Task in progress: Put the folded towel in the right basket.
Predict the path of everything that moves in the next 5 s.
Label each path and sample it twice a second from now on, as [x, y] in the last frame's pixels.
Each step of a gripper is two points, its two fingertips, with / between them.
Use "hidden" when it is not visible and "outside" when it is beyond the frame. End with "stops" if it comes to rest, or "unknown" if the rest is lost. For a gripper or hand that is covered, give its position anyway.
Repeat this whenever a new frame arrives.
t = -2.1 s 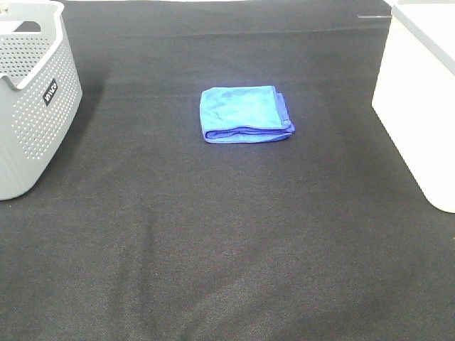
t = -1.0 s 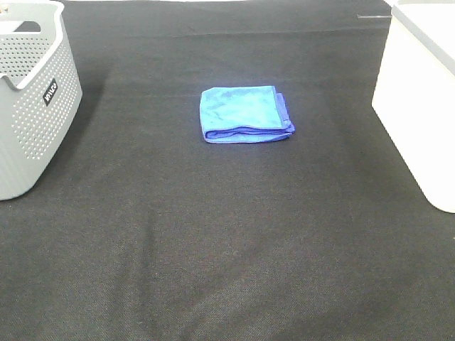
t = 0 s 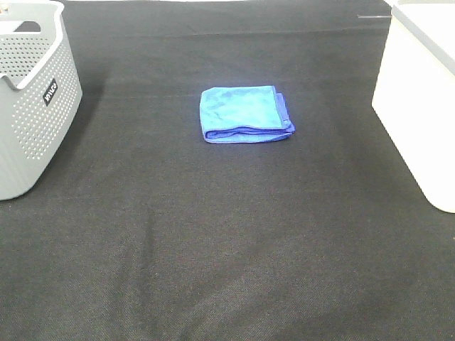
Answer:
folded blue towel: [245, 114] [245, 114] [245, 114] [245, 114] [245, 114] [245, 114] [245, 114] [245, 114] [245, 114] [240, 115] [233, 117]
black robot gripper: outside outside outside outside outside outside [275, 71]/[317, 91] [267, 87]/[304, 108] [265, 91]/[299, 112] [252, 99]/[275, 113] [235, 108]/[242, 115]

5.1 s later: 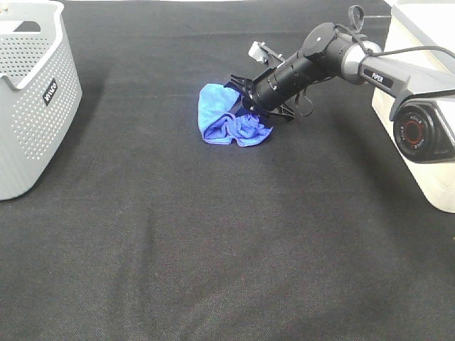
folded blue towel: [232, 117] [231, 98] [283, 15] hidden hidden hidden hidden hidden hidden hidden hidden
black robot gripper: [232, 109]/[237, 115] [235, 77]/[239, 82] outside outside outside outside outside outside outside outside outside

